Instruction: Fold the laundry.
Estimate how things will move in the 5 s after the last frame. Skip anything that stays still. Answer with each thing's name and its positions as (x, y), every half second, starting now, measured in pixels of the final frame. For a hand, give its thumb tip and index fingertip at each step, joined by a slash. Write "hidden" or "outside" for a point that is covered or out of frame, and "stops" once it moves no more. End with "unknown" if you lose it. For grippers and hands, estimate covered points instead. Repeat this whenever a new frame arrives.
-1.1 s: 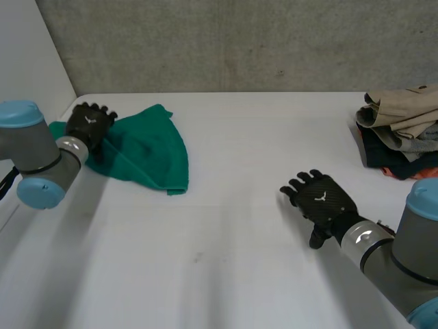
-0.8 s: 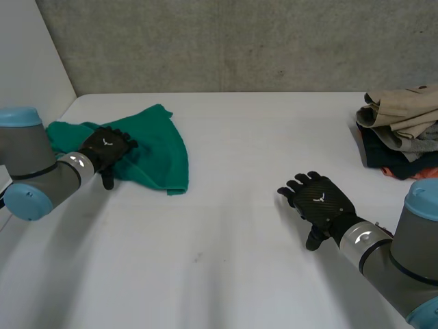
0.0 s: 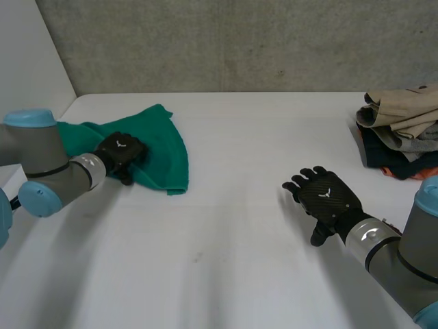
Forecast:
green towel: (130, 148) (176, 172) (240, 214) (245, 221) (252, 213) (259, 184) (231, 148) (236, 190) (236, 192) (235, 192) (236, 138)
left robot hand: (128, 182)/(145, 155) (198, 184)/(213, 158) (255, 196)/(274, 156) (192, 181)/(219, 127) (192, 183)/(213, 138) (193, 175)/(205, 149) (162, 158)/(170, 128) (149, 213)/(161, 175) (138, 249)/(148, 219) (146, 246)/(154, 224) outside
right robot hand: (315, 243)/(283, 185) (336, 227)/(312, 168) (346, 238)/(330, 175) (320, 273)/(300, 221) (311, 225)/(293, 196) (302, 157)/(283, 134) (306, 162)/(291, 141) (307, 214)/(290, 191) (308, 214)/(292, 190) (311, 210)/(296, 186) outside

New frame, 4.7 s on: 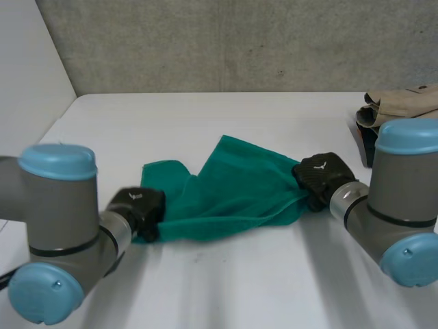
green towel: (234, 191) (237, 102) (236, 21) (233, 171) (236, 167) (235, 165) (237, 171) (244, 190) (245, 161) (226, 88) (239, 193)
left robot hand: (153, 237)/(160, 219) outside outside (115, 162)/(117, 149) (94, 139)/(90, 128) (94, 134)/(90, 124) (93, 144)/(91, 134) (89, 178)/(94, 166) (81, 131)/(89, 120) (81, 77)/(83, 67) (70, 239)/(85, 223)
right robot hand: (314, 207)/(299, 184) outside (342, 26)/(335, 5) (313, 215)/(292, 167) (351, 221)/(331, 191) (336, 208)/(319, 184) (341, 200)/(324, 181) (376, 201)/(355, 185) (409, 136)/(391, 122) (385, 88)/(374, 74) (404, 230)/(384, 214)

